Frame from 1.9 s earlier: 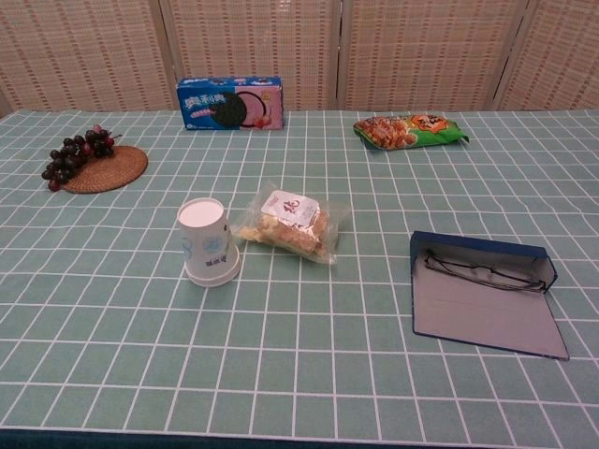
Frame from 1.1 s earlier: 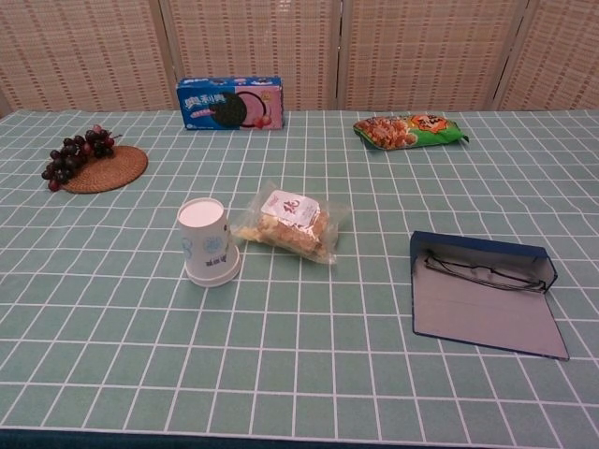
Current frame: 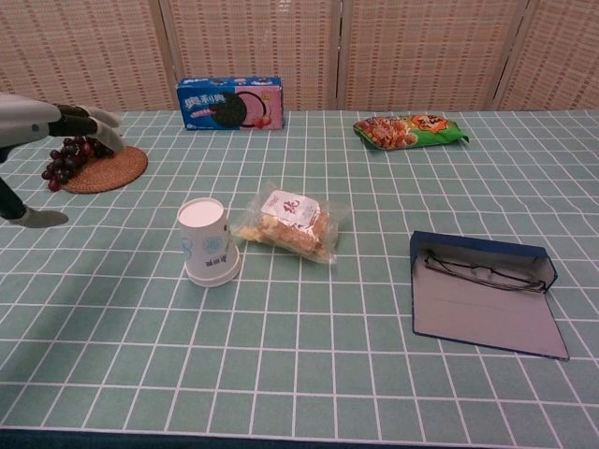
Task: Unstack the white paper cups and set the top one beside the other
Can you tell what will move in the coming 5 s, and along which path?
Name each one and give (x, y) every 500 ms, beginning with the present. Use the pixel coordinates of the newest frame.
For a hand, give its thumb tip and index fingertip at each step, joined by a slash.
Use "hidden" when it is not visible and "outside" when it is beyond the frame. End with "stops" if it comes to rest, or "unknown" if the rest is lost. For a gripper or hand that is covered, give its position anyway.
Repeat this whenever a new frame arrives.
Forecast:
five-fingered robot hand: (66, 219)/(122, 150) (132, 214)/(179, 159) (172, 232)/(217, 181) (183, 232)/(223, 187) (183, 235)/(221, 191) (184, 235)/(221, 193) (187, 236)/(220, 197) (192, 233)/(222, 200) (193, 231)/(222, 200) (193, 230)/(220, 200) (193, 223)/(221, 192)

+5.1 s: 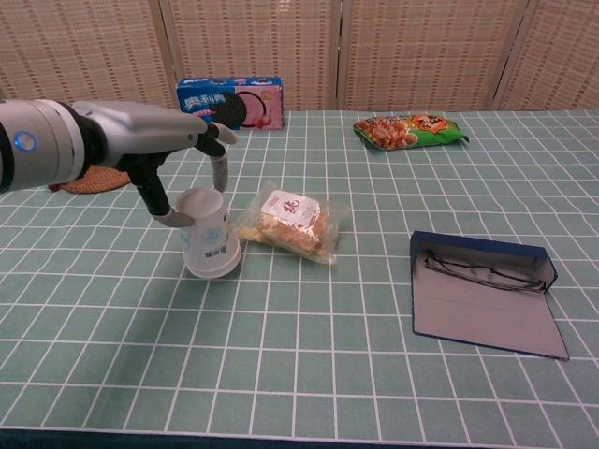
white paper cup with blue print: (207, 229) (205, 224) (203, 215) (195, 193) (181, 171) (141, 165) (123, 183) (129, 210) (126, 223) (128, 233) (129, 242)
five-fingered robot hand: (193, 222)/(221, 190) (193, 217)/(221, 184) (191, 208)/(220, 175) (182, 183)/(211, 150) (169, 160)/(200, 126) (125, 153)/(155, 118) (104, 173)/(133, 138) (111, 201)/(138, 169) (107, 215)/(132, 182) (108, 225)/(133, 192) (113, 235)/(134, 201)

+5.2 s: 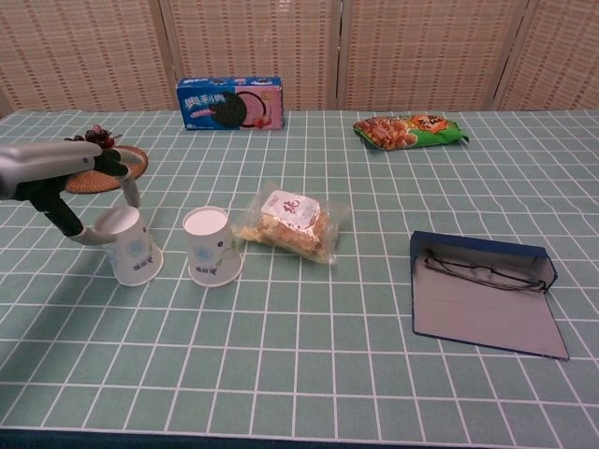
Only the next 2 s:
five-fingered robot hand: (114, 239)/(135, 205) (121, 235)/(155, 178) (68, 189)/(97, 122) (0, 145)/(13, 79) outside

